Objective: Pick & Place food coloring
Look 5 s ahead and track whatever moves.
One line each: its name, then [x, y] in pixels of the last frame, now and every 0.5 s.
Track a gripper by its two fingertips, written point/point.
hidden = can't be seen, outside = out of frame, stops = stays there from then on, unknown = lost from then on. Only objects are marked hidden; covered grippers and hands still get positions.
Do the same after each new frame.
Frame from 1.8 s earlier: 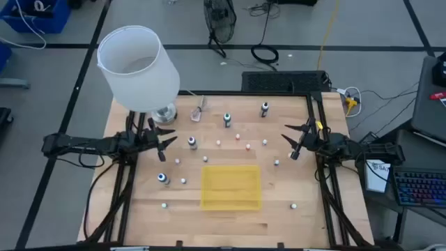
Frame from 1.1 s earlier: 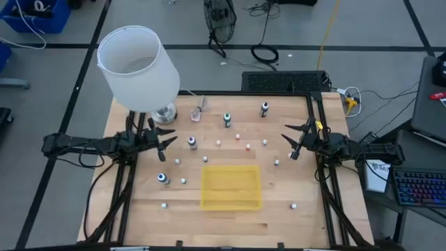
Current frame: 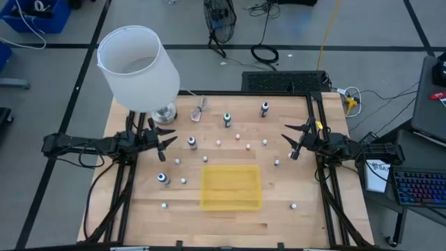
robot's right gripper: [282, 132]/[286, 125] [282, 132]/[286, 125] [282, 132]/[286, 125] [282, 132]/[286, 125] [282, 132]/[286, 125] [282, 132]/[286, 125] [282, 132]/[285, 125] [282, 132]/[286, 125] [282, 132]/[286, 125] [282, 135]/[283, 129] [284, 141]/[283, 135]

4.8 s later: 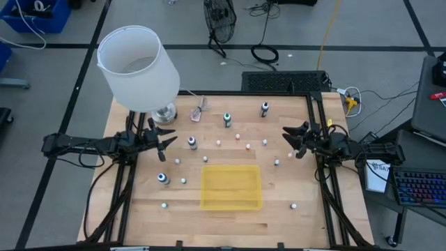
robot's right gripper: [283, 132]/[284, 127] [286, 149]/[283, 144] [294, 186]/[299, 181] [294, 201]/[297, 195] [292, 207]/[298, 197] [291, 210]/[296, 201] stops

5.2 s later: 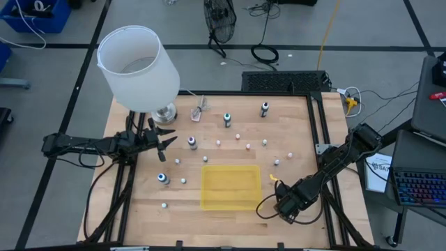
robot's right gripper: [292, 209]/[295, 203] [292, 208]/[295, 203] [290, 205]/[291, 203] [266, 192]/[267, 189] [241, 174]/[241, 171] [241, 183]/[241, 180] [250, 184]/[249, 181] [249, 182]/[249, 177] [249, 183]/[249, 175] [271, 168]/[272, 160] [290, 146]/[295, 140]

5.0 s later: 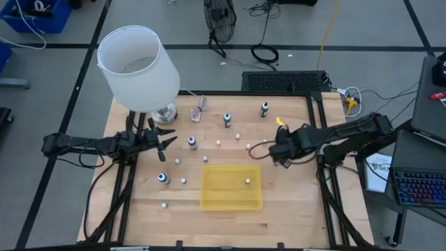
robot's right gripper: [290, 146]/[295, 140] [289, 152]/[294, 147] [289, 154]/[294, 149] [288, 156]/[292, 151] [286, 156]/[291, 151] [288, 156]/[292, 151] [288, 156]/[292, 151] [287, 156]/[291, 151] [287, 156]/[291, 151] [288, 154]/[290, 152] [273, 156]/[274, 155]

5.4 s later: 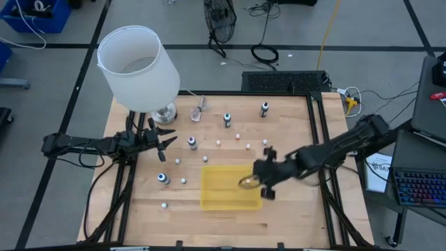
robot's right gripper: [253, 178]/[253, 175] [251, 197]/[251, 195] [250, 198]/[250, 196] [250, 201]/[250, 196] [252, 200]/[252, 193] [271, 173]/[273, 166] [277, 160]/[282, 151] [275, 164]/[280, 155] [273, 165]/[277, 157] stops

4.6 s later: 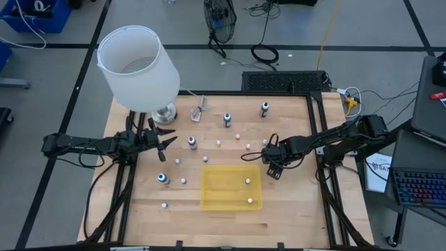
robot's right gripper: [273, 165]/[278, 157] [274, 161]/[277, 157] [274, 161]/[276, 158] [274, 165]/[278, 158] [274, 164]/[278, 159] [275, 162]/[276, 160] [261, 164]/[262, 162] [240, 184]/[240, 181] [245, 194]/[244, 191] [243, 196]/[242, 192] [244, 199]/[242, 192]

